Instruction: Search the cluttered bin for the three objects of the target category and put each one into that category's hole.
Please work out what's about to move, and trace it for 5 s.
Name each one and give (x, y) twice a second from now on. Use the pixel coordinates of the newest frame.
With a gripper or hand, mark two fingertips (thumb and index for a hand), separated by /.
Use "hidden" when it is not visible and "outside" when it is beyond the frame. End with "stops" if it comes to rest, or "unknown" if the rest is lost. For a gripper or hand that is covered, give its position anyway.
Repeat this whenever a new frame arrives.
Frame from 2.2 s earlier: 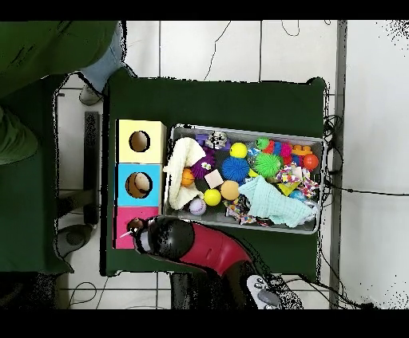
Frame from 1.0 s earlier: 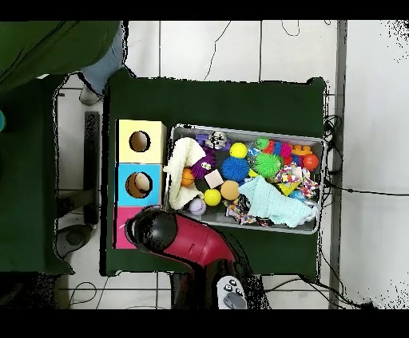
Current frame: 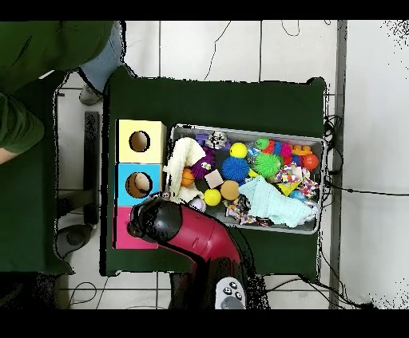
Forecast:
orange tiger plush toy: (146, 214) (149, 207) (147, 198) (138, 200) (130, 213) (133, 225) (140, 234) (141, 238) (141, 237) (141, 235) (142, 230)
gripper: (167, 208)/(167, 208) (168, 206)/(168, 206) (162, 200)/(162, 200) (148, 202)/(148, 202) (141, 216)/(141, 216) (146, 230)/(146, 230) (154, 239)/(154, 239) (154, 244)/(154, 244) (158, 239)/(158, 239) (158, 238)/(158, 238) (160, 232)/(160, 232)

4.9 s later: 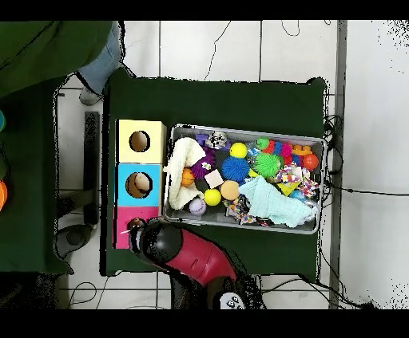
orange tiger plush toy: (142, 231) (144, 224) (146, 217) (150, 212) (151, 212) (151, 212) (151, 212) (151, 212) (151, 212) (151, 212) hidden
gripper: (160, 232)/(160, 232) (161, 226)/(161, 226) (163, 216)/(163, 218) (168, 205)/(168, 218) (169, 205)/(169, 216) (169, 211)/(169, 211) (170, 204)/(170, 216) (172, 201)/(172, 215) (174, 185)/(173, 198) (155, 181)/(154, 195) (134, 191)/(134, 205)

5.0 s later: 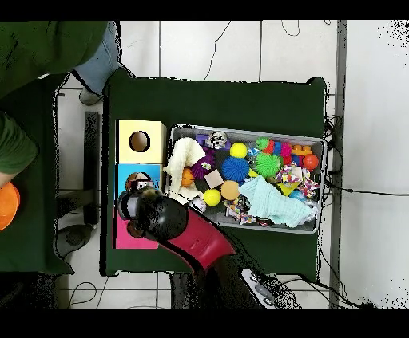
person's hand: outside outside outside outside outside outside (1, 154)/(2, 162) (0, 144)/(1, 150) outside outside outside
gripper: (139, 186)/(139, 200) (129, 205)/(130, 219) (136, 228)/(139, 242) (159, 222)/(162, 236) (174, 215)/(176, 229) (180, 204)/(181, 218) (186, 190)/(186, 204) (183, 187)/(182, 201) (173, 185)/(173, 199) (176, 176)/(174, 190) (184, 167)/(182, 180)

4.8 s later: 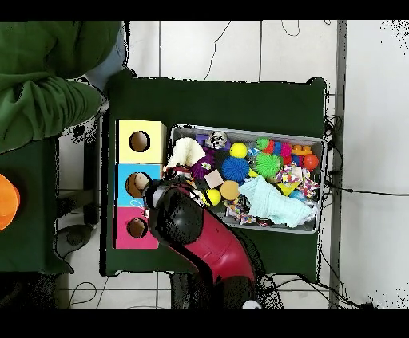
gripper: (183, 169)/(180, 182) (188, 156)/(187, 169) (165, 155)/(165, 168) (149, 160)/(150, 173) (151, 177)/(152, 190) (176, 209)/(177, 222) (168, 230)/(170, 243) (158, 234)/(159, 247) (148, 230)/(149, 244) (144, 230)/(145, 244) (137, 235)/(139, 248)

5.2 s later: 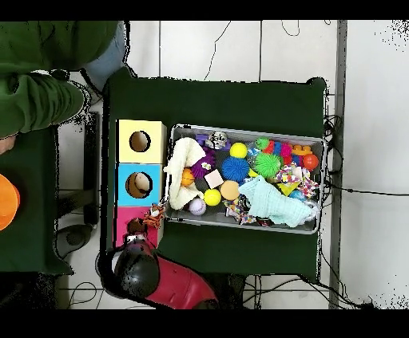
orange tiger plush toy: (154, 216) (154, 216) (154, 216) (154, 214) (155, 215) hidden hidden hidden hidden hidden (148, 238)
person's hand: (0, 143)/(1, 152) (0, 143)/(2, 151) (0, 145)/(2, 154) outside outside outside outside outside outside outside (0, 83)/(0, 98)
gripper: (137, 237)/(139, 250) (146, 243)/(148, 257) (163, 235)/(164, 249) (171, 223)/(171, 237) (177, 194)/(176, 208) (173, 177)/(172, 190) (159, 184)/(158, 192) (154, 195)/(154, 195) (160, 207)/(159, 210) (165, 221)/(166, 235) (187, 214)/(188, 228)

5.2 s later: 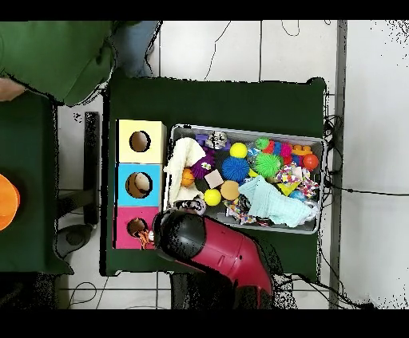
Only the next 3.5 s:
orange tiger plush toy: (148, 238) (149, 237) (147, 236) (144, 234) (144, 234) (144, 234) (138, 233) (133, 232)
person's hand: (0, 83)/(0, 98) (10, 55)/(4, 66) (23, 37)/(10, 42) outside outside outside outside outside
gripper: (194, 208)/(195, 223) (212, 213)/(211, 228) (173, 224)/(170, 239) (162, 216)/(161, 229) (173, 216)/(173, 228) (167, 224)/(167, 236) (160, 225)/(160, 237) (154, 226)/(154, 239)

